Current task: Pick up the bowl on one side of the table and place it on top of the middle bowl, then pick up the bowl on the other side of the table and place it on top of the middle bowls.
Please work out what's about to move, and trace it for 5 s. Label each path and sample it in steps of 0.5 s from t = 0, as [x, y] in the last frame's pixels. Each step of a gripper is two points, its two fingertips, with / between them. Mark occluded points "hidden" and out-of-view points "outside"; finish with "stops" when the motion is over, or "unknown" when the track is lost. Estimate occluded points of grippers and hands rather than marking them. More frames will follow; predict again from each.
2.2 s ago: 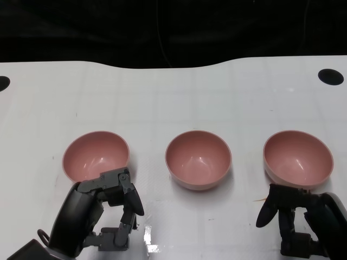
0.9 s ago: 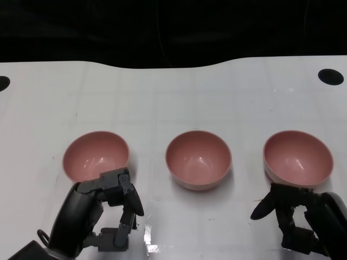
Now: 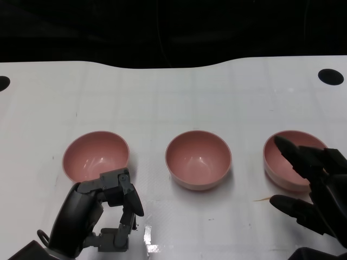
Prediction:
pink bowl: [298, 161] [298, 161] [297, 157] [288, 133] [242, 118] [204, 138] [202, 150] [204, 154] [202, 154] stops
left gripper: [131, 205]/[142, 216] [131, 205]/[143, 215] [132, 204]/[143, 214] [133, 204]/[145, 214] [136, 206]/[148, 217] [138, 207]/[149, 218] [138, 207]/[149, 218] [141, 206]/[152, 210] [148, 204]/[157, 191] [156, 202]/[162, 172] [137, 200]/[146, 162]
right gripper: [271, 200]/[275, 138] [279, 199]/[279, 148] [280, 191]/[275, 160] [269, 159]/[267, 141] [232, 148]/[228, 130] [205, 167]/[196, 150] [202, 183]/[188, 163] [210, 195]/[193, 172] [230, 202]/[212, 182] [249, 209]/[231, 193] [263, 206]/[243, 203]

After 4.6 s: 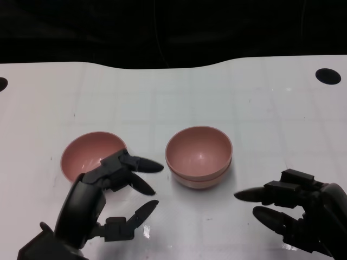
pink bowl: [96, 160] [96, 160] [96, 160] [93, 161] [87, 164] [89, 156] [101, 129] [123, 110] [160, 111] [189, 128] [199, 147]
left gripper: [157, 201]/[163, 168] [131, 200]/[142, 160] [106, 199]/[121, 152] [89, 197]/[108, 155] [89, 195]/[108, 170] [94, 187]/[110, 166] [106, 165]/[114, 146] [128, 150]/[130, 131] [160, 150]/[163, 131] [183, 164]/[189, 145] [184, 179]/[210, 151]
right gripper: [253, 210]/[235, 195] [266, 206]/[245, 204] [279, 201]/[255, 214] [286, 198]/[260, 220] [284, 198]/[259, 219] [284, 197]/[258, 218] [283, 196]/[257, 217] [282, 196]/[256, 217] [281, 196]/[255, 218] stops

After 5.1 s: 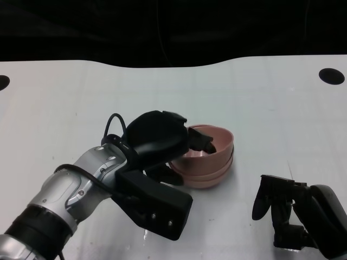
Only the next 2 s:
left gripper: [183, 181]/[215, 151] [188, 179]/[222, 115] [169, 186]/[197, 146] [150, 193]/[173, 178] [134, 198]/[153, 203]

